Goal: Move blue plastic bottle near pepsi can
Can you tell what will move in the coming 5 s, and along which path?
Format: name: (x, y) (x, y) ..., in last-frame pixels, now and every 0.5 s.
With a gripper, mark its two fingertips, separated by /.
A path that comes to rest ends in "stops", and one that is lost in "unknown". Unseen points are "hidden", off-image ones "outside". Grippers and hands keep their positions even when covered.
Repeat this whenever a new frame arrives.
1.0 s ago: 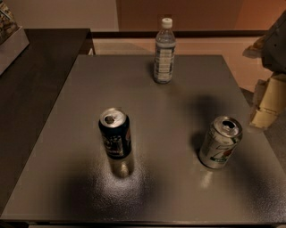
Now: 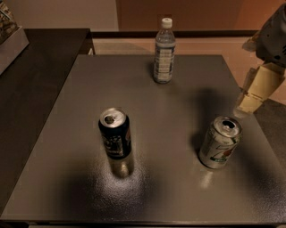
robot gripper: (239, 114)/(245, 46) (229, 96)/(243, 39) (215, 79)/(236, 31) (197, 71)/(225, 29) (183, 64)/(212, 29) (172, 59)/(199, 30) (163, 55)/(185, 32) (157, 52)/(173, 34) (156, 49)/(164, 38) (155, 47)/(162, 36) (152, 51)/(159, 40)

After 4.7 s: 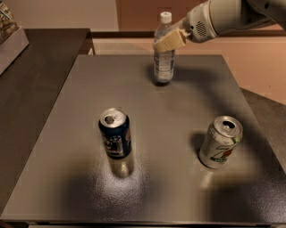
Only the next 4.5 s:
clear plastic water bottle: (164, 50) (160, 57) (156, 64) (152, 72) (147, 84) (145, 90) (143, 94) (142, 98) (142, 100) (144, 102)
robot gripper: (155, 47)/(162, 36) (150, 53)/(158, 42) (146, 60)/(154, 48) (141, 68)/(149, 55) (135, 80)/(145, 66) (132, 88)/(143, 73) (130, 93)/(141, 78) (128, 98)/(139, 82) (127, 101)/(138, 85) (126, 111)/(146, 71)

